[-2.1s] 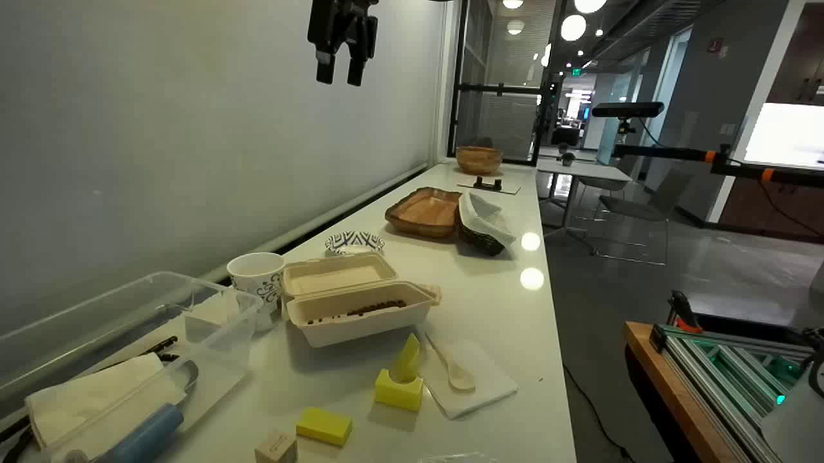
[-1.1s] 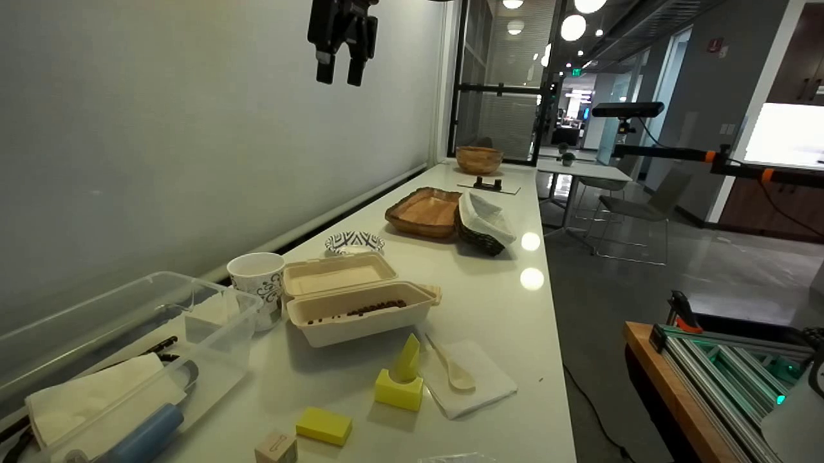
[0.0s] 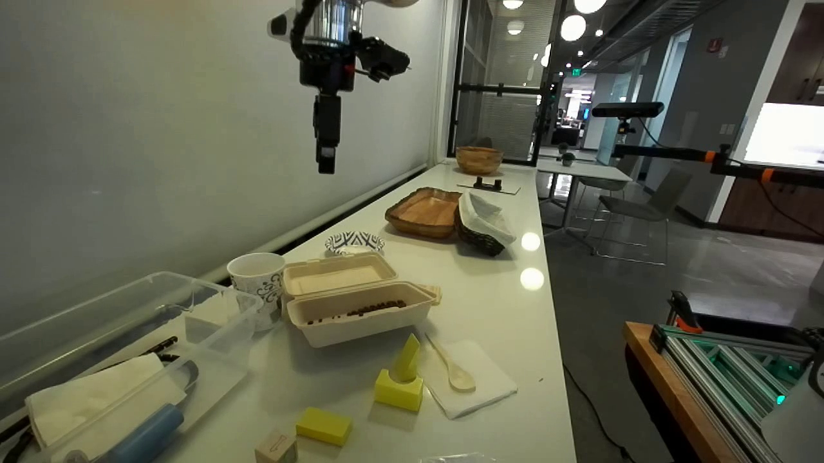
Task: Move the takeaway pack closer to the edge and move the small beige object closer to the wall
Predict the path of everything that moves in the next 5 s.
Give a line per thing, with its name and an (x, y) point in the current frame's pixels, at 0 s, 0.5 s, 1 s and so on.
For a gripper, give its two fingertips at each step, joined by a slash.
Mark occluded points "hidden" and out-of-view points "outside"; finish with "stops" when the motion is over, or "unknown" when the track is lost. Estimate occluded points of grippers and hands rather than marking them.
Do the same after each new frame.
gripper: (324, 163)/(328, 174) (324, 206)/(334, 222) (319, 203)/(328, 219) (320, 237)/(329, 260) (326, 261)/(334, 286) (331, 285)/(336, 299) (334, 283)/(340, 302) (339, 291)/(342, 300) (338, 290)/(340, 295) (336, 286)/(336, 287) (346, 282)/(346, 283)

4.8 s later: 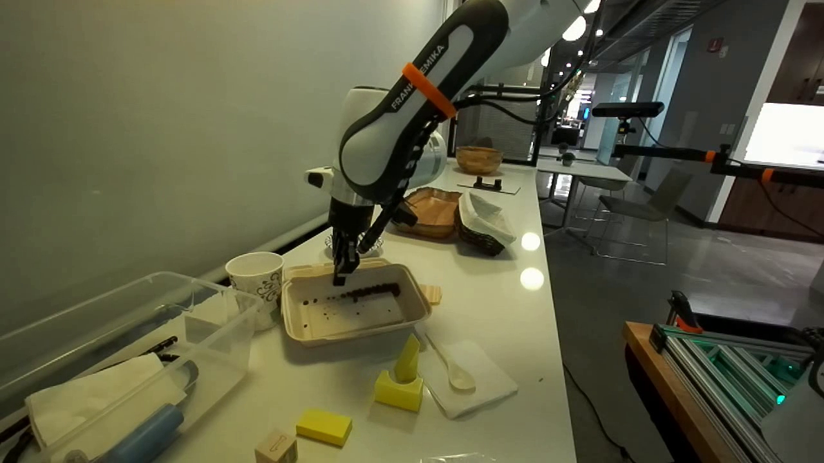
beige takeaway pack: (353, 300) (378, 300) (416, 292) (445, 286) (465, 288) (490, 294) (500, 299) (506, 304) stops
gripper: (339, 283)/(339, 284) (363, 277)/(363, 278) (402, 264)/(402, 265) (432, 259)/(432, 260) (451, 261)/(451, 261) (472, 271)/(473, 272) (487, 279)/(487, 280) (491, 280)/(494, 291) (468, 241)/(472, 257) (422, 230)/(422, 245) (412, 259)/(412, 274)

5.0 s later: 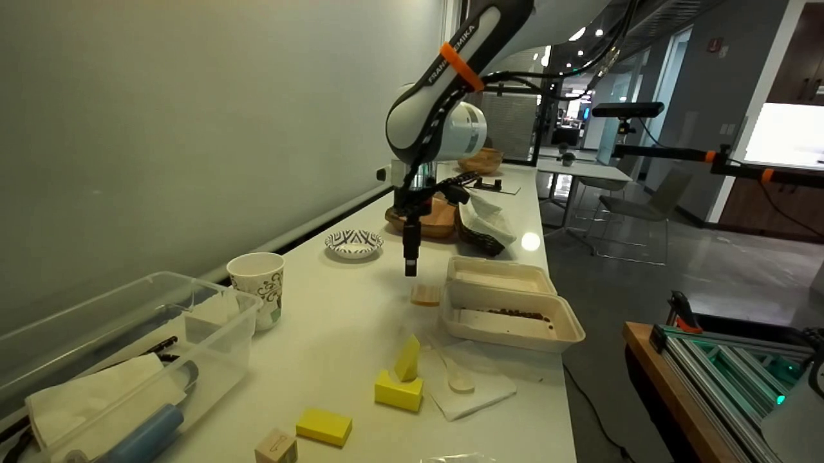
small flat beige wooden piece: (426, 295) (426, 295) (426, 295) (426, 295) (426, 295) (426, 295) (426, 295) (426, 295) (418, 288) (399, 273) (376, 260)
gripper: (412, 259)/(412, 274) (417, 269)/(417, 284) (422, 268)/(420, 284) (420, 270)/(416, 289) (417, 272)/(414, 291) (415, 278)/(412, 297) (420, 281)/(416, 301) (422, 286)/(419, 307) (420, 286)/(419, 303) (405, 272)/(404, 289) (371, 247)/(368, 264)

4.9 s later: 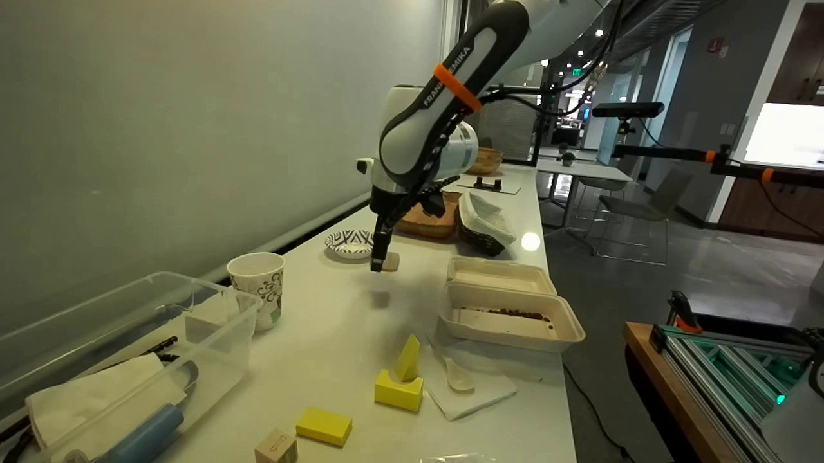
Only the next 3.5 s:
small flat beige wooden piece: (385, 261) (352, 256) (332, 261) (318, 271) (313, 277) stops
gripper: (379, 252)/(377, 270) (349, 244)/(346, 260) (323, 250)/(315, 266) (318, 261)/(306, 276) (316, 260)/(301, 278) (332, 245)/(318, 260) (355, 224)/(339, 239) (388, 230)/(364, 247)

